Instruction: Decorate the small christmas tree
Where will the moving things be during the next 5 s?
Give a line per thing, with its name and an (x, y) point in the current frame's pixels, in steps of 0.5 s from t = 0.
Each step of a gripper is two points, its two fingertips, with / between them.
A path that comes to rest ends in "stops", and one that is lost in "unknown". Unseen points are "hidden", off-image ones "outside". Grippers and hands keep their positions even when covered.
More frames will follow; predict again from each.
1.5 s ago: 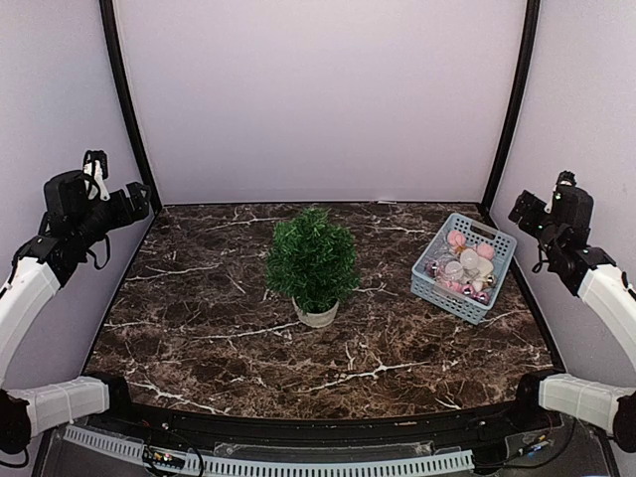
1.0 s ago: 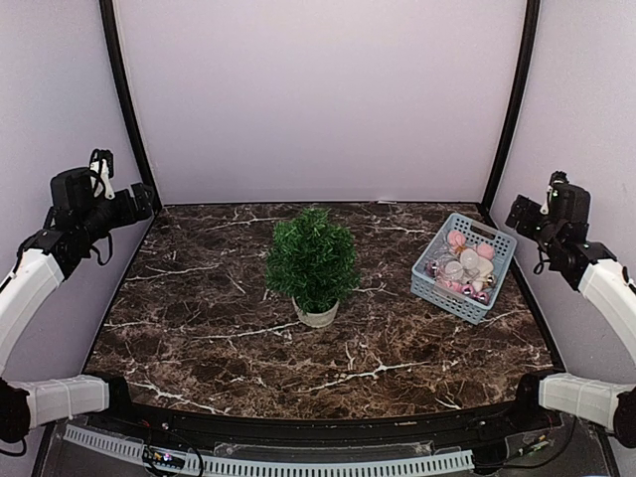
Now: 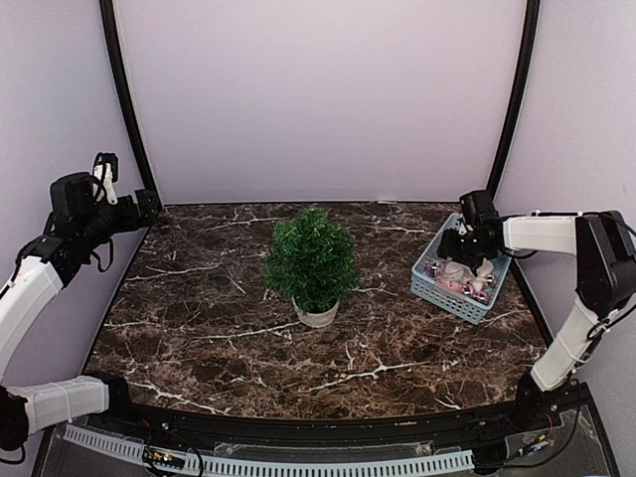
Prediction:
string lights with white balls: (452, 265) (453, 263) (454, 260) (482, 225) (493, 187) (483, 140) (445, 126) (403, 124) (401, 120) (399, 120) (417, 129)
robot's left gripper: (121, 203)/(156, 196) (120, 204)/(155, 197) (117, 205)/(153, 198) (120, 202)/(155, 196) (139, 187)/(172, 185) (207, 146)/(236, 150) (323, 142)/(347, 153) (373, 163)/(401, 177) (385, 160)/(404, 172) (400, 183)/(411, 190) (353, 134)/(367, 141)
robot's right gripper: (439, 250)/(460, 257) (436, 252)/(448, 256) (458, 234)/(458, 234) (493, 165)/(494, 165) (510, 105)/(510, 105) (496, 54)/(496, 54) (452, 33)/(453, 33) (404, 23)/(404, 23) (397, 23)/(398, 23) (396, 28)/(396, 28) (437, 44)/(438, 44)

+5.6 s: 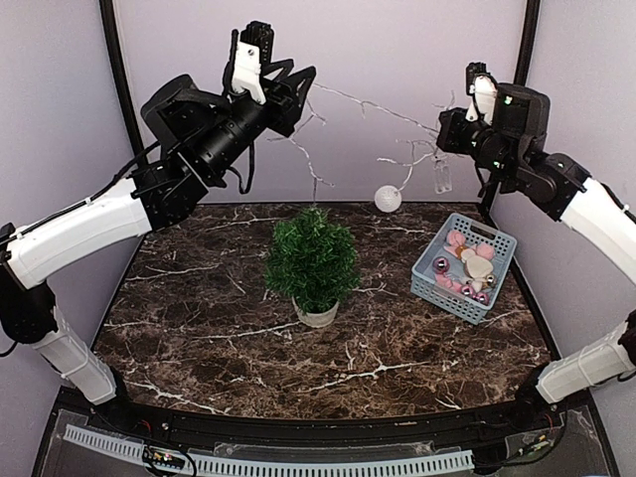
string lights with white balls: (386, 149) (394, 159) (376, 182) (365, 211) (356, 229) (346, 227) (337, 221) (311, 213) (307, 211) (318, 212) (332, 214)
robot's left gripper: (292, 64)/(313, 71) (279, 48)/(301, 60) (274, 48)/(296, 61) (288, 102)/(308, 115) (292, 121)/(310, 134) (270, 103)/(290, 114) (247, 77)/(268, 85) (218, 52)/(240, 57) (210, 40)/(232, 44) (228, 41)/(249, 49) (284, 55)/(302, 65)
robot's right gripper: (442, 115)/(443, 115) (433, 129)/(434, 129) (417, 158)/(417, 159) (397, 220)/(397, 220) (393, 239)/(394, 239) (389, 240)/(397, 241) (395, 229)/(422, 234) (390, 252)/(414, 249) (366, 286)/(385, 279) (369, 307)/(385, 299) (363, 307)/(382, 296)

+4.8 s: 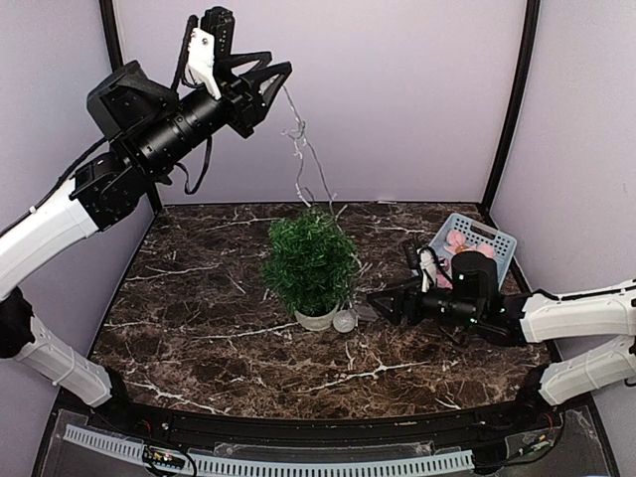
string lights with white balls: (329, 214) (335, 214) (338, 216) (363, 211) (371, 221) (369, 239) (369, 247) (383, 248) (394, 246) stops
robot's left gripper: (269, 55)/(287, 66) (294, 57)/(312, 68) (297, 57)/(314, 69) (293, 61)/(311, 72) (313, 92)/(327, 105) (347, 158)/(359, 171) (352, 186)/(362, 198) (367, 186)/(378, 195) (351, 168)/(377, 193) (352, 178)/(371, 203) (372, 215)/(382, 229)
robot's right gripper: (368, 298)/(387, 288) (349, 318)/(368, 306) (354, 300)/(355, 300) (411, 228)/(412, 228) (413, 167)/(414, 167) (392, 168)/(393, 168) (382, 173)/(383, 172) (390, 165)/(391, 165) (413, 160)/(413, 160) (406, 159)/(407, 159) (399, 159)/(400, 159)

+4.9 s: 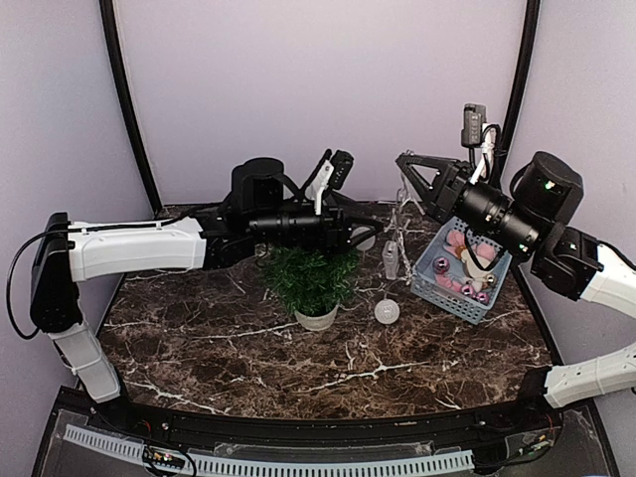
robot's left gripper: (371, 213)/(382, 227) (382, 222)/(390, 233) (388, 230)/(395, 241) (387, 246)/(396, 261) (387, 245)/(403, 266) (384, 242)/(393, 252) (387, 239)/(398, 253) (392, 246)/(401, 257) (395, 246)/(402, 253) (393, 244)/(398, 251) (376, 208)/(382, 215)
robot's right gripper: (400, 159)/(400, 159) (398, 159)/(399, 159) (398, 159)/(399, 159) (402, 157)/(403, 156) (407, 153)/(408, 153) (408, 154)/(409, 154) (409, 154)/(409, 153) (409, 153)/(410, 153) (410, 153)/(410, 153) (420, 152)/(421, 152) (426, 176)/(429, 176)

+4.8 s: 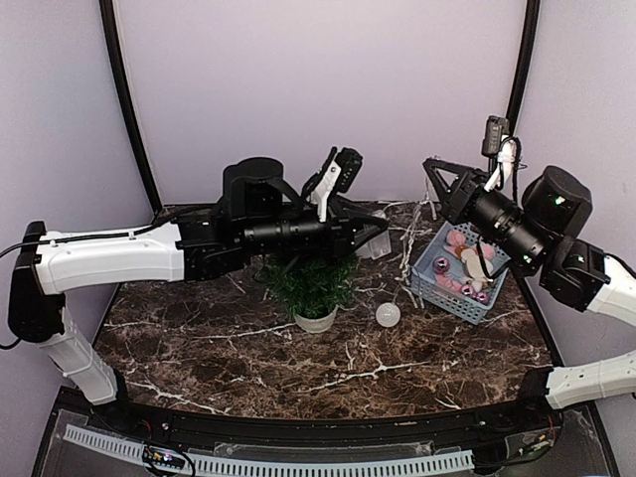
string lights with white balls: (396, 252) (384, 261) (374, 267) (352, 274) (320, 282) (321, 278) (323, 277) (322, 278) (321, 263) (339, 261) (363, 231)
robot's left gripper: (381, 219)/(386, 226) (373, 208)/(379, 216) (372, 201)/(378, 209) (335, 168)/(341, 177) (319, 172)/(323, 181) (318, 171)/(321, 180) (323, 173)/(326, 182) (323, 173)/(326, 182) (240, 144)/(248, 149) (196, 147)/(205, 150) (171, 163)/(179, 165)
robot's right gripper: (427, 162)/(428, 162) (420, 207)/(440, 211) (410, 268)/(424, 261) (442, 269)/(448, 263) (386, 306)/(399, 294) (339, 333)/(352, 311) (321, 325)/(335, 307) (310, 304)/(312, 302) (361, 267)/(362, 266) (418, 226)/(418, 226) (479, 151)/(479, 151)

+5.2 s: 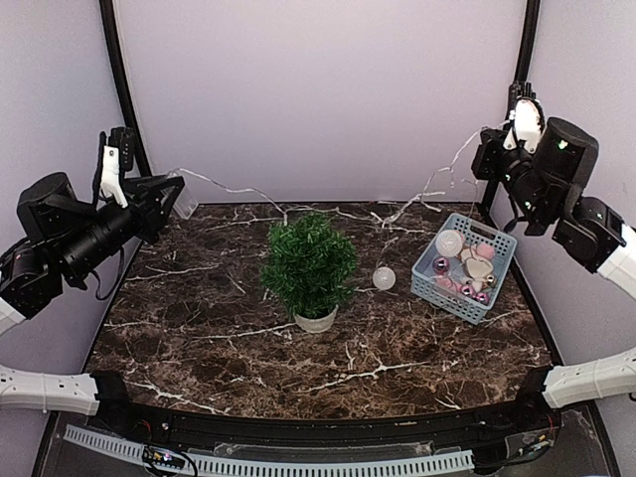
string lights with white balls: (372, 216) (390, 218) (404, 213) (414, 212) (424, 224) (425, 234) (430, 231) (422, 230) (418, 237) stops
robot's left gripper: (174, 178)/(182, 180) (200, 269)/(207, 271) (241, 308)/(248, 311) (266, 322)/(273, 328) (282, 298)/(288, 306) (301, 311)/(306, 320) (293, 326)/(299, 335) (287, 334)/(297, 348) (263, 304)/(292, 340) (293, 215)/(326, 248) (376, 255)/(406, 283)
robot's right gripper: (483, 131)/(484, 131) (497, 67)/(498, 68) (487, 59)/(487, 59) (486, 52)/(487, 52) (489, 51)/(489, 51) (489, 52)/(489, 52) (487, 50)/(488, 50) (482, 51)/(483, 51) (465, 62)/(466, 62) (462, 61)/(462, 61) (467, 53)/(467, 53)

